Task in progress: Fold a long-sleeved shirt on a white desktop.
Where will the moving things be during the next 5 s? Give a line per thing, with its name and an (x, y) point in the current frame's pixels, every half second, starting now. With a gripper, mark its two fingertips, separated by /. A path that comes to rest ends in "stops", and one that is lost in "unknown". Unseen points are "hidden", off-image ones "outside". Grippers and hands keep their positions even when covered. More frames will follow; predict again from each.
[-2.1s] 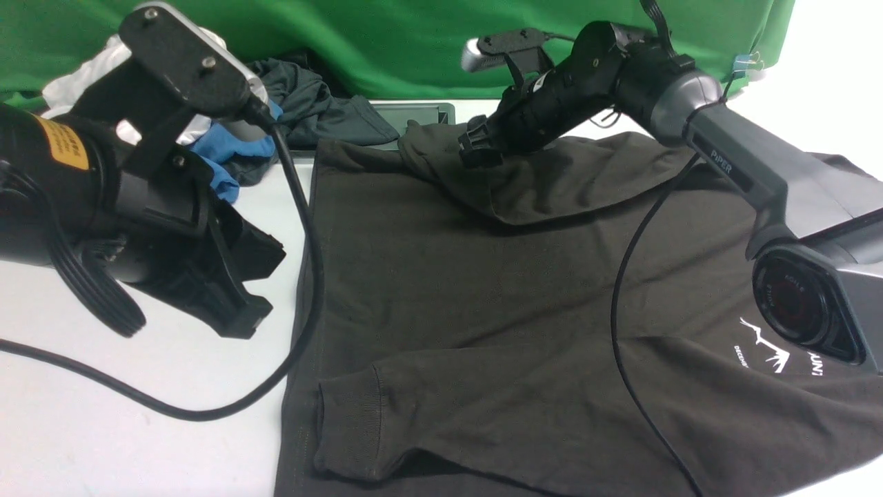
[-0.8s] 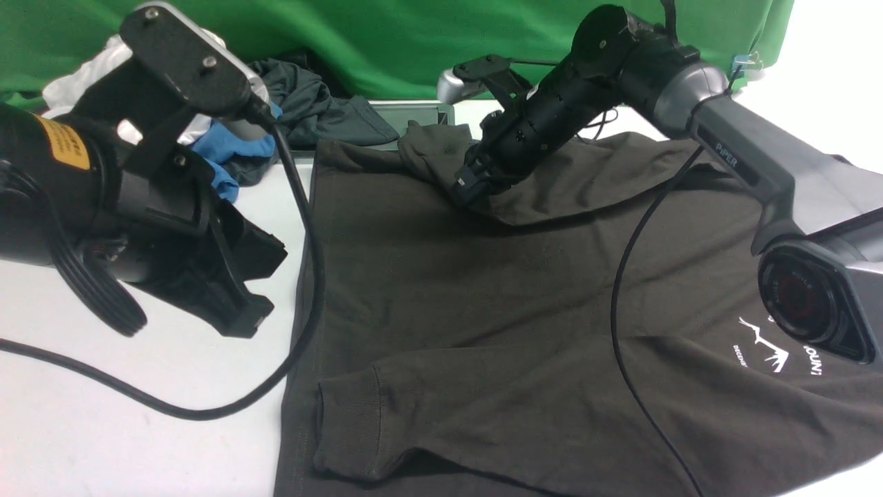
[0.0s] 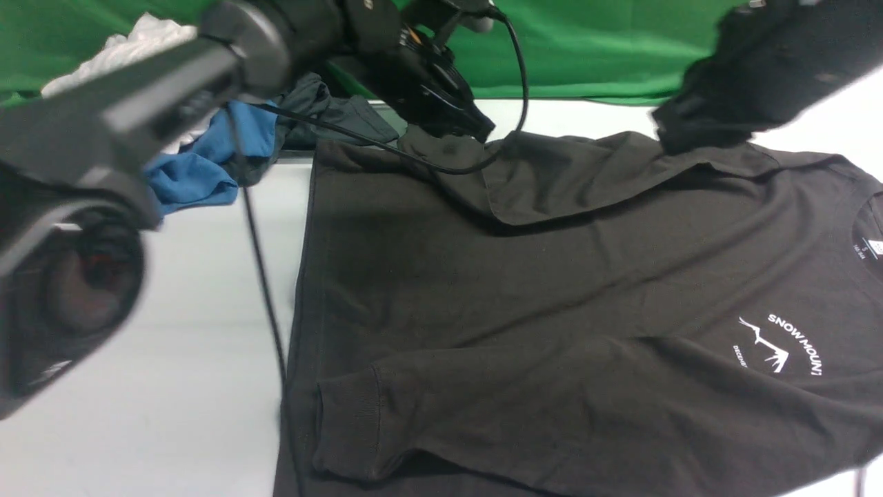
robot's left gripper: (462, 120)/(468, 125) (452, 125)/(474, 149) (460, 148)/(469, 158) (464, 132)/(466, 134) (464, 121)/(467, 124) (470, 129)/(480, 147) (478, 138)/(479, 139) (467, 126)/(467, 127) (412, 175)/(416, 181) (404, 158)/(418, 169) (465, 178)/(465, 179)
robot's right gripper: (673, 141)/(683, 137) (763, 169)/(777, 162) (761, 176)/(777, 169) (760, 175)/(776, 169) (759, 172)/(776, 165) (758, 169)/(775, 162) (758, 169)/(775, 163) (760, 177)/(777, 170) (760, 174)/(776, 166) (755, 174)/(771, 165) (736, 241)/(752, 233)

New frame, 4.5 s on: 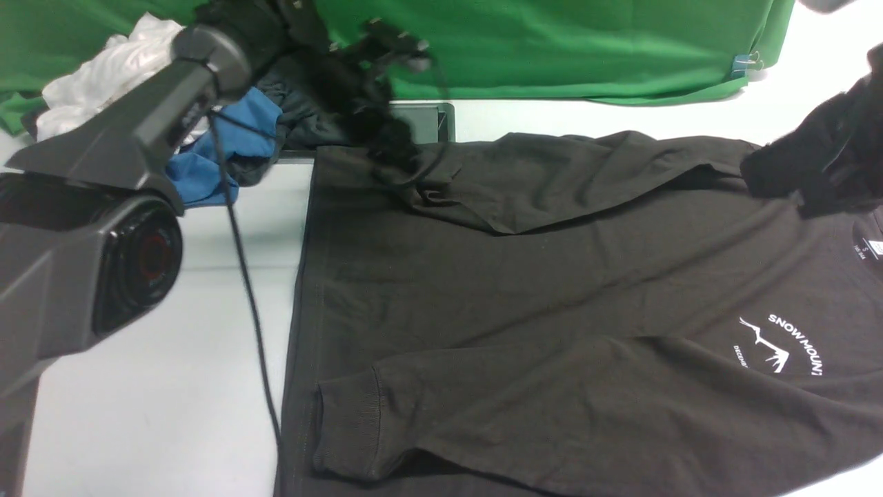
dark long-sleeved shirt: (593, 323) (591, 323) (588, 323) (586, 323) (586, 323) (586, 323) (586, 323) (584, 324) (570, 334) stops
robot's left gripper: (404, 158)/(418, 169) (465, 178)/(465, 179) (390, 171)/(391, 172) (318, 212)/(319, 213) (367, 280)/(368, 282) outside outside outside outside outside outside
robot's right gripper: (755, 174)/(771, 165) (736, 241)/(752, 233) (729, 245)/(744, 238) (733, 259)/(747, 250) (790, 246)/(810, 237) (793, 284)/(812, 274) (774, 300)/(793, 291) (789, 309)/(809, 299) (836, 404)/outside (861, 401)/outside outside

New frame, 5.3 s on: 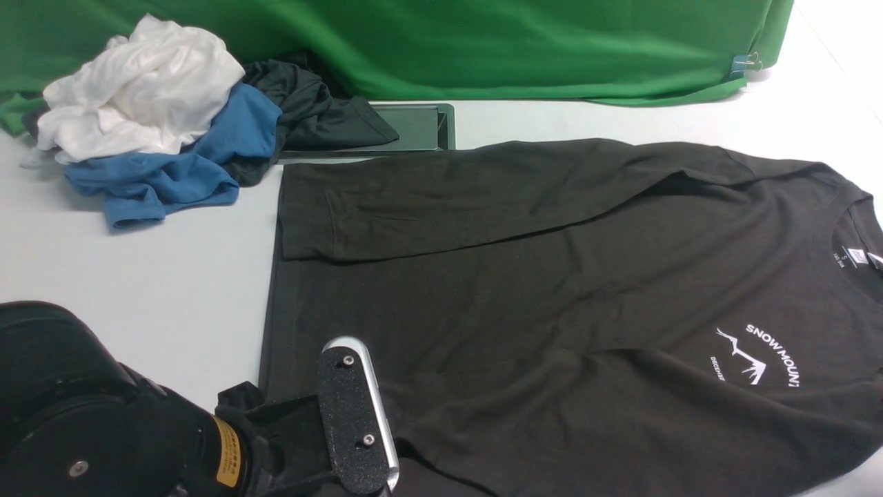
dark long-sleeved shirt: (570, 334) (570, 334) (573, 338) (579, 346) (577, 338) (566, 312) (567, 297) (568, 293) (569, 292) (574, 287) (574, 286)
robot's left gripper: outside outside outside outside (283, 347)/(285, 349) (267, 266)/(269, 268) (293, 210)/(295, 212) (308, 158)/(322, 172) (312, 166)/(314, 167) (350, 322)/(352, 323) (343, 387)/(344, 388)
robot's right gripper: outside (862, 411)/outside (851, 425)/(861, 430) outside outside (830, 233)/(839, 236) (804, 211)/(813, 215) (791, 179)/(830, 188) (650, 233)/(652, 233) (656, 149)/(659, 148) (630, 247)/(633, 247)

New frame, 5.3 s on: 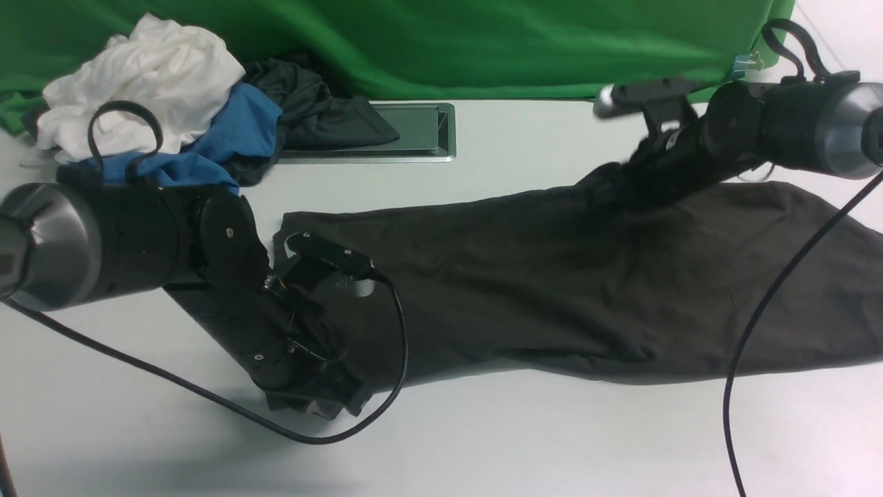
dark long-sleeved shirt: (574, 286) (574, 286) (574, 286) (574, 286) (581, 285) (600, 284) (620, 282) (581, 289) (552, 300) (542, 306) (541, 306)
robot's left gripper: (333, 405)/(334, 406) (309, 365)/(311, 366) (371, 349)/(372, 351) (379, 356)/(381, 358) (355, 350)/(357, 352) (357, 354)/(359, 355) (303, 286)/(305, 288) (275, 236)/(277, 238) (277, 256)/(279, 258) (279, 259)/(281, 261) (300, 247)/(302, 248)
robot's right gripper: (621, 200)/(623, 200) (723, 139)/(731, 137) outside (872, 300)/outside outside outside (829, 107)/(838, 110) (565, 131)/(572, 132) (435, 234)/(442, 234) (391, 249)/(443, 253) (608, 213)/(617, 211)

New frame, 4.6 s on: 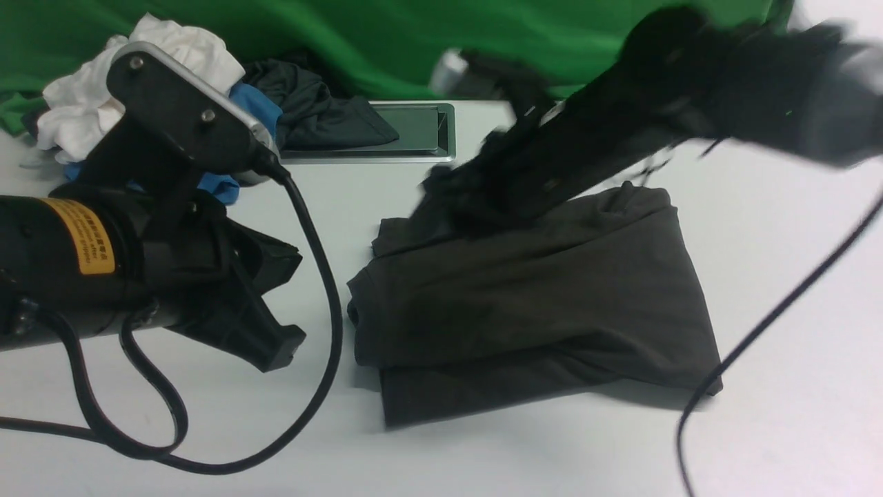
robot's left gripper: (280, 259)/(282, 261) (315, 256)/(317, 258) (228, 313)/(231, 315) (58, 367)/(61, 370) (74, 379)/(78, 381) (74, 379)/(78, 382) (74, 379)/(78, 382) (74, 379)/(78, 382) (74, 379)/(78, 382) (32, 370)/(36, 371) (58, 418)/(61, 418)
robot's right gripper: (416, 223)/(466, 225) (623, 226)/(631, 225) (693, 189)/(703, 187) outside outside outside outside outside outside stops

